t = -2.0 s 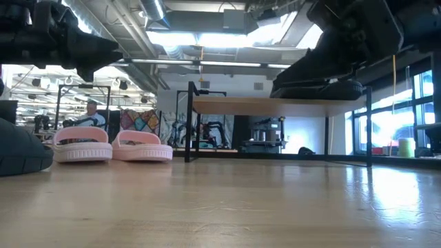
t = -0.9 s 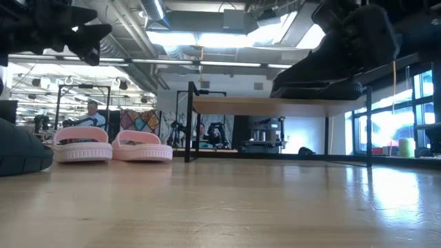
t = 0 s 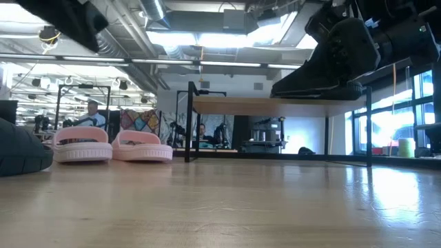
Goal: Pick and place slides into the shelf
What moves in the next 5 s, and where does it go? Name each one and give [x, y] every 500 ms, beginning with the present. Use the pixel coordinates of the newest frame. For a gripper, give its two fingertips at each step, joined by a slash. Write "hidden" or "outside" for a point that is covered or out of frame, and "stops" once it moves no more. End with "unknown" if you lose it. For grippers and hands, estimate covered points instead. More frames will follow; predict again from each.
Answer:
black slide: [12, 147] [11, 148] [9, 148] [10, 147] [10, 146] [11, 146] [12, 145] [43, 124] [121, 71] [193, 41] [233, 49]
robot's left gripper: [93, 51]/[76, 39] [12, 88]/outside outside outside outside outside outside [18, 102]/[17, 102] [130, 37]/[130, 37] [199, 40]/[199, 40] [229, 43]/[230, 43]

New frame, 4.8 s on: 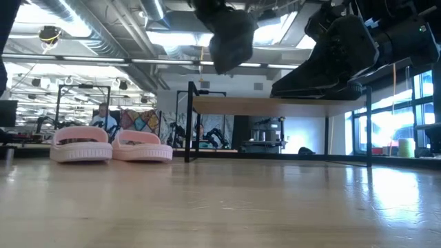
black slide: [232, 43] [236, 58] [241, 75] [243, 79] [244, 82] [242, 83] [243, 84] [243, 84] [245, 84] stops
robot's left gripper: [226, 40]/[226, 40] [229, 57]/[229, 57] [237, 72]/[237, 72] [236, 80]/[236, 80] [236, 78]/[238, 80] [235, 77]/[239, 82] [236, 72]/[243, 80] [235, 71]/[242, 79] [233, 70]/[241, 80] [237, 75]/[244, 85] [239, 76]/[245, 85]
robot's right gripper: [274, 87]/[273, 93] [274, 88]/[273, 93] [270, 78]/[268, 82] [270, 79]/[268, 83] stops

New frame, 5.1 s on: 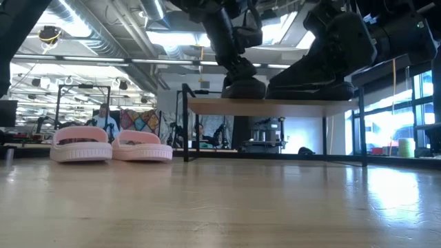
robot's left gripper: [238, 76]/[245, 86] [238, 73]/[244, 83] [240, 74]/[246, 81] [216, 75]/[219, 81] [215, 86]/[218, 89] [220, 89]/[223, 92] [227, 85]/[232, 88] [224, 86]/[228, 90] [225, 44]/[231, 42] [202, 58]/[208, 56] [215, 72]/[223, 74]
robot's right gripper: [271, 82]/[269, 87] [271, 83]/[270, 87] [272, 84]/[270, 89] [276, 94]/[275, 98] [278, 94]/[275, 98] [278, 94]/[275, 99] [278, 94]/[275, 99] [276, 80]/[271, 86] [257, 46]/[255, 54] [246, 60]/[248, 65] [246, 71]/[249, 75]

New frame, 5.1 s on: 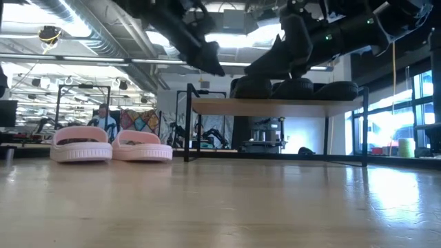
black slide: [251, 87] [251, 87] [252, 88] [253, 89] [256, 89] [260, 89] stops
robot's left gripper: [216, 76]/[223, 77] [222, 87]/[229, 90] [223, 85]/[231, 87] [225, 97]/[232, 100] [228, 92]/[236, 94] [229, 92]/[237, 93] [228, 87]/[235, 90] [227, 85]/[234, 88] [226, 88]/[232, 90] [225, 72]/[230, 72] [195, 57]/[197, 50]
robot's right gripper: [246, 72]/[249, 76] [246, 77]/[250, 80] [247, 79]/[252, 82] [247, 76]/[251, 79] [247, 76]/[252, 79] [248, 77]/[252, 80] [249, 76]/[253, 79] [250, 80]/[256, 81] [250, 79]/[255, 81] [282, 65]/[283, 70] [333, 54]/[330, 61]

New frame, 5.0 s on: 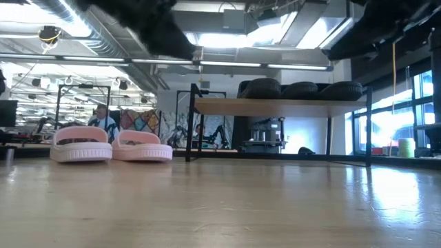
black slide: [339, 91] [339, 91] [339, 91] [339, 91] [340, 91] [340, 91] [341, 91] [342, 91] [345, 89] stops
robot's left gripper: [193, 58]/[195, 50] [177, 79]/[179, 70] [176, 80]/[177, 71] [175, 81]/[177, 73] [174, 86]/[175, 78] [173, 88]/[174, 81] stops
robot's right gripper: [332, 51]/[329, 59] [306, 29]/[304, 40] [282, 52]/[282, 60] [302, 71]/[302, 69] [304, 81]/[303, 77] [305, 91]/[304, 87] [307, 90]/[306, 90] [306, 90]/[306, 89] [307, 88]/[307, 88] [308, 76]/[308, 76] [309, 75]/[309, 75]

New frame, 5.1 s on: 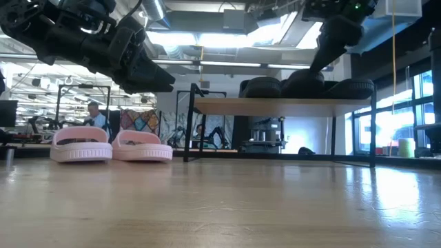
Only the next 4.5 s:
robot's left gripper: [172, 89]/[174, 81] [172, 89]/[174, 82] [171, 91]/[173, 84] [169, 97]/[170, 90] [170, 72]/[165, 70] [117, 52]/[104, 47] outside outside outside outside
robot's right gripper: [309, 75]/[309, 75] [309, 75]/[309, 75] [306, 60]/[306, 61] [327, 60]/[323, 63] [311, 72]/[307, 76] [304, 74]/[301, 77] [303, 73]/[300, 76] [296, 66]/[294, 68] stops

